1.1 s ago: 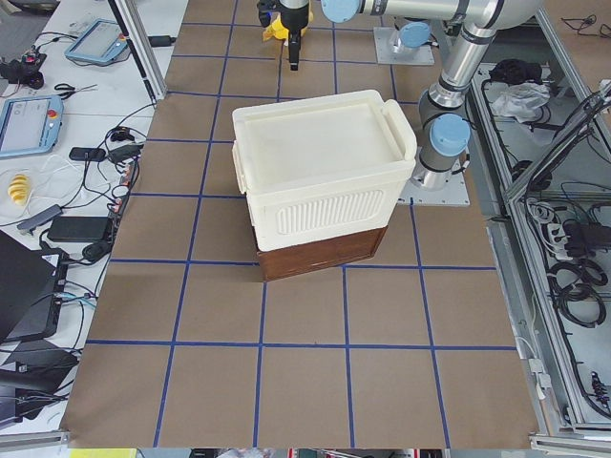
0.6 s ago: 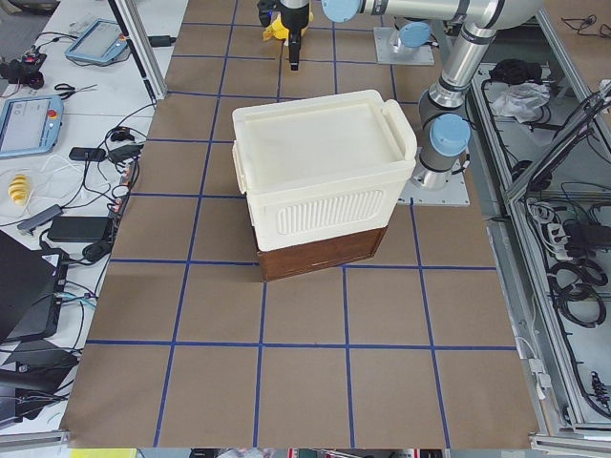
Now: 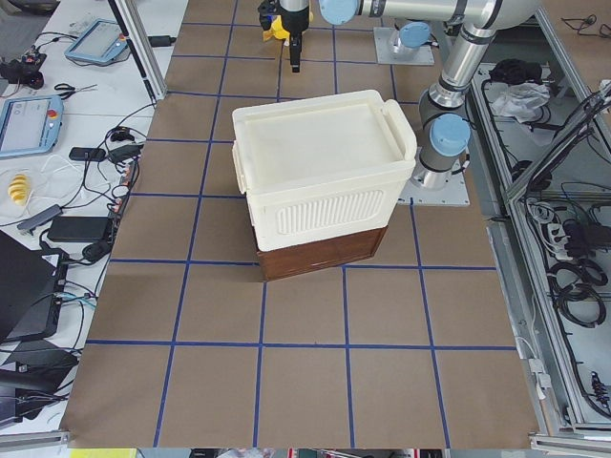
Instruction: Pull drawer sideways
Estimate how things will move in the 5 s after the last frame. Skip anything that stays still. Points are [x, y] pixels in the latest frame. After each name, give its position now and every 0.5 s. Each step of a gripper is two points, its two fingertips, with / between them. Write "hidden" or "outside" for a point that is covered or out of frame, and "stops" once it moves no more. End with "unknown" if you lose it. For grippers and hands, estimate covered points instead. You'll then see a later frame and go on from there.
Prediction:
black robot gripper: [296, 73]/[296, 66] [299, 88]/[299, 81] [302, 106]/[301, 98] [302, 126]/[301, 118] [301, 135]/[300, 127] [300, 144]/[299, 136] [300, 150]/[299, 142] stops

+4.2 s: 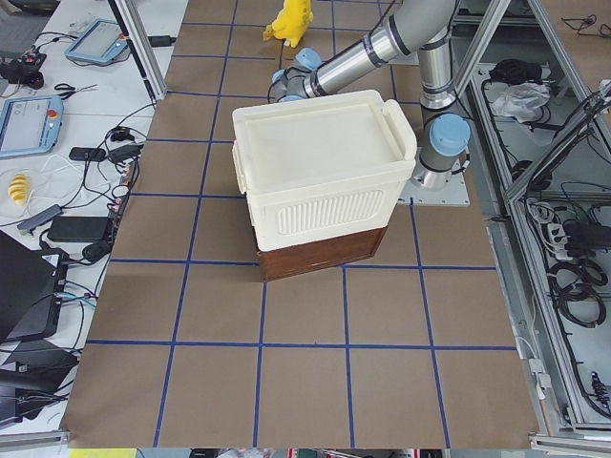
black robot gripper: [298, 153]/[298, 149] [298, 151]/[298, 147] [297, 149]/[297, 146] [297, 147]/[297, 144] [296, 142]/[296, 140] [294, 138]/[294, 135] [294, 133]/[294, 129] [293, 128]/[293, 123] [293, 125]/[293, 118] [292, 123]/[292, 117] [293, 111]/[290, 106]

